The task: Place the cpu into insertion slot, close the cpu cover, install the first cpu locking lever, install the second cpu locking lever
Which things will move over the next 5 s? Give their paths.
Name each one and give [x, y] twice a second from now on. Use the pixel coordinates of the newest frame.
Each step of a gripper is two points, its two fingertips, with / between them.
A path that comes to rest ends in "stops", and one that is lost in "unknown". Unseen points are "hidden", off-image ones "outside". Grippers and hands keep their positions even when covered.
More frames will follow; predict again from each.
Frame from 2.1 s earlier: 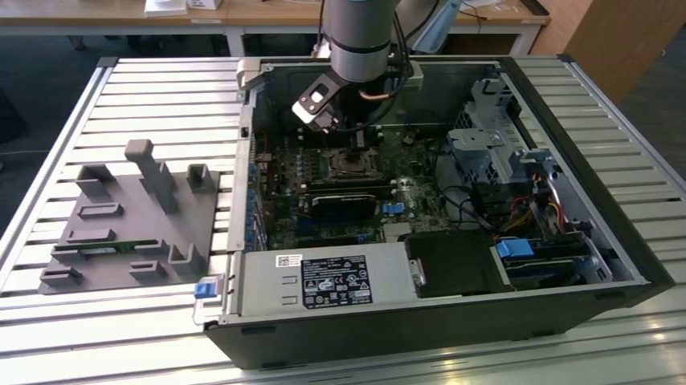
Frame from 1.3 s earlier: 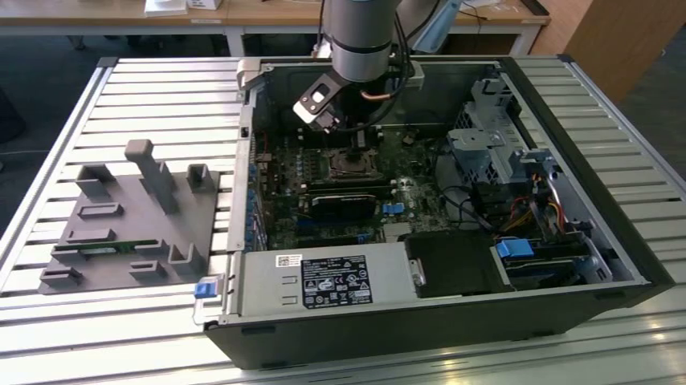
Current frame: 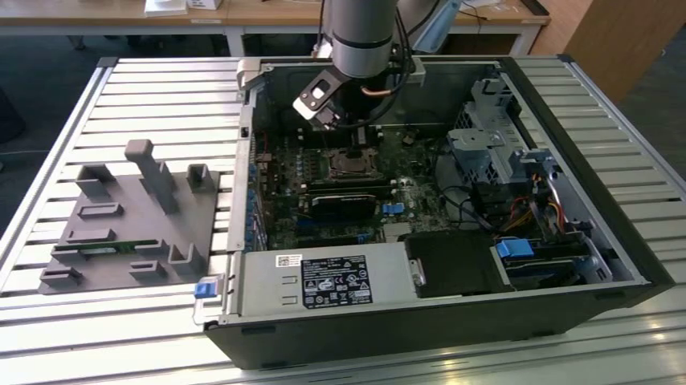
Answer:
gripper: [353, 163]/[353, 162] [354, 161]/[353, 161] [354, 160]/[354, 160] [354, 159]/[354, 159] [354, 158]/[354, 158] [354, 157]/[354, 157] [354, 154]/[354, 154] [355, 151]/[355, 151] [355, 146]/[355, 146] [356, 140]/[356, 139] [357, 138]/[357, 137]

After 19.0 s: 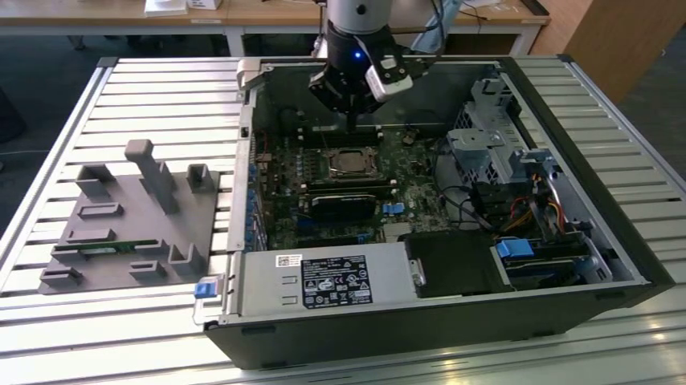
gripper: [350, 137]/[350, 137] [343, 137]/[343, 137] [342, 138]/[341, 138] [335, 138]/[335, 138] [330, 139]/[329, 139] [324, 140]/[323, 140] [319, 141]/[319, 141] [318, 141]/[317, 141] [315, 141]/[315, 141] stops

